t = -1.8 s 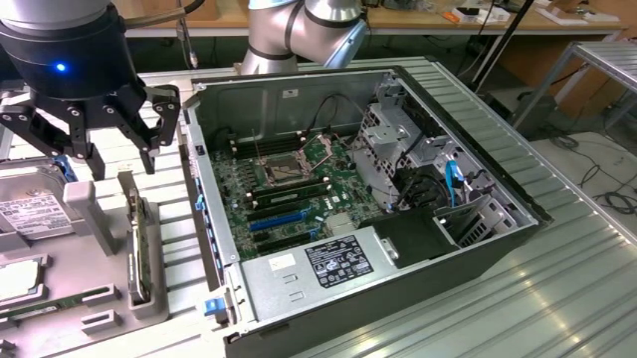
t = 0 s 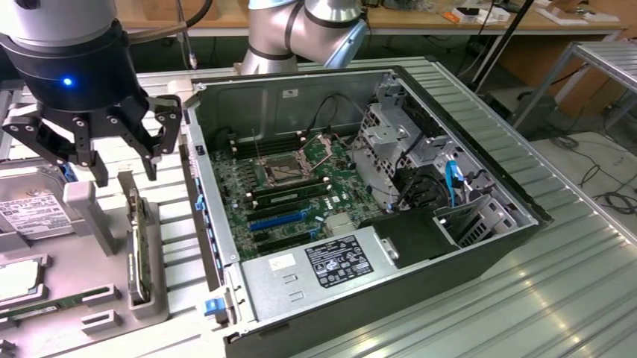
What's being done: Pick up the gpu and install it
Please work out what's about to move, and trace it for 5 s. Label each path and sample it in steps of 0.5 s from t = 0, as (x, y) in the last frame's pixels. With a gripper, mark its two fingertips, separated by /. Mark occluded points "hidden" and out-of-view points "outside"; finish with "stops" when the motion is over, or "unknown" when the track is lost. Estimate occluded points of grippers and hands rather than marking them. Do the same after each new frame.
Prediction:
gripper: (151, 173)/(106, 179) (151, 175)/(107, 181) (152, 177)/(108, 183) (152, 179)/(109, 185) (153, 181)/(110, 187) (154, 183)/(111, 188) (154, 185)/(112, 191) (155, 186)/(112, 192) (155, 188)/(113, 194) stops

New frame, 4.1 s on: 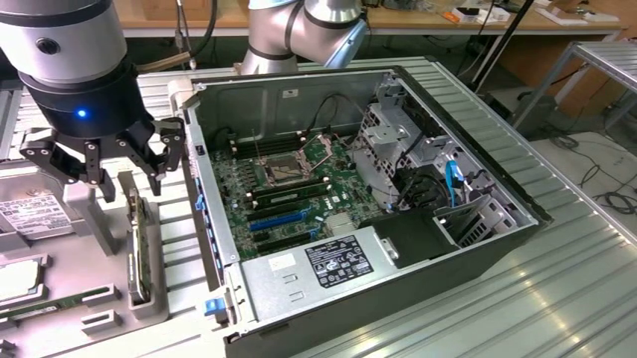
gripper: (155, 188)/(113, 194) (156, 190)/(114, 196) (156, 192)/(115, 198) (157, 194)/(116, 200) (157, 196)/(117, 202) (159, 202)/(118, 208) (159, 208)/(118, 215) (158, 214)/(117, 221) (155, 217)/(114, 224) (152, 221)/(110, 228) (150, 225)/(108, 232)

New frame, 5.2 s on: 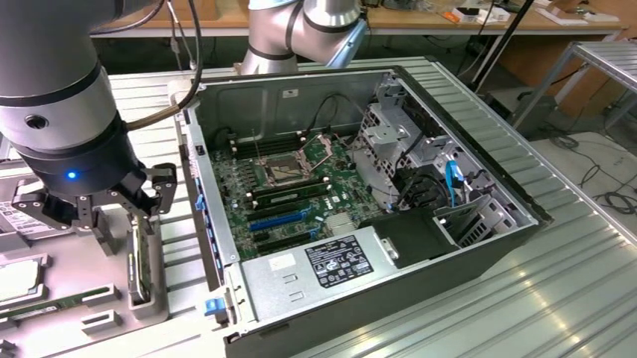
gripper: (149, 227)/(107, 234) (148, 230)/(106, 237) (147, 232)/(106, 239) (146, 235)/(105, 242) (146, 237)/(105, 244) (145, 239)/(104, 246) (144, 241)/(103, 249) (144, 243)/(103, 251) (145, 246)/(105, 254) (150, 248)/(111, 255) (151, 250)/(113, 257)

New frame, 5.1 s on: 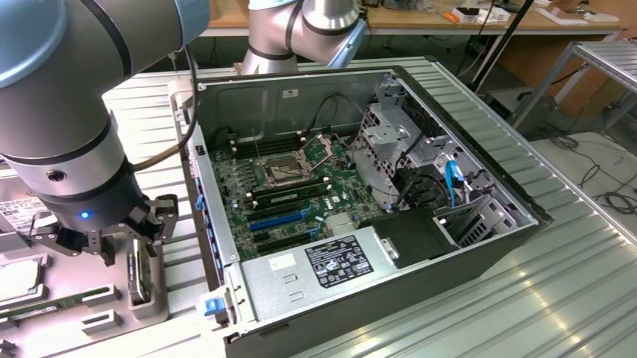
gripper: (152, 250)/(113, 258) (153, 252)/(115, 260) (153, 253)/(115, 261) (153, 253)/(115, 261) (147, 255)/(122, 260) (146, 255)/(123, 260) (144, 256)/(126, 259) stops

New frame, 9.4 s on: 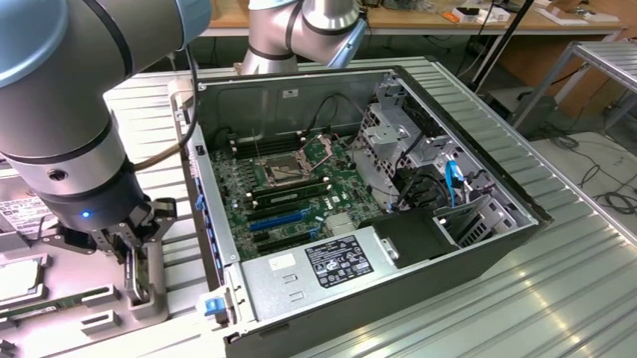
green graphics card: (135, 242) (134, 240) (133, 239) (132, 238) (131, 237) (130, 236) (129, 235) (128, 233) stops
gripper: (141, 253)/(127, 256) (141, 252)/(126, 255) (140, 250)/(125, 252) (139, 248)/(124, 251) (138, 246)/(123, 249) (137, 244)/(122, 247) (137, 243)/(121, 246) (136, 241)/(120, 244) (135, 239)/(119, 242) stops

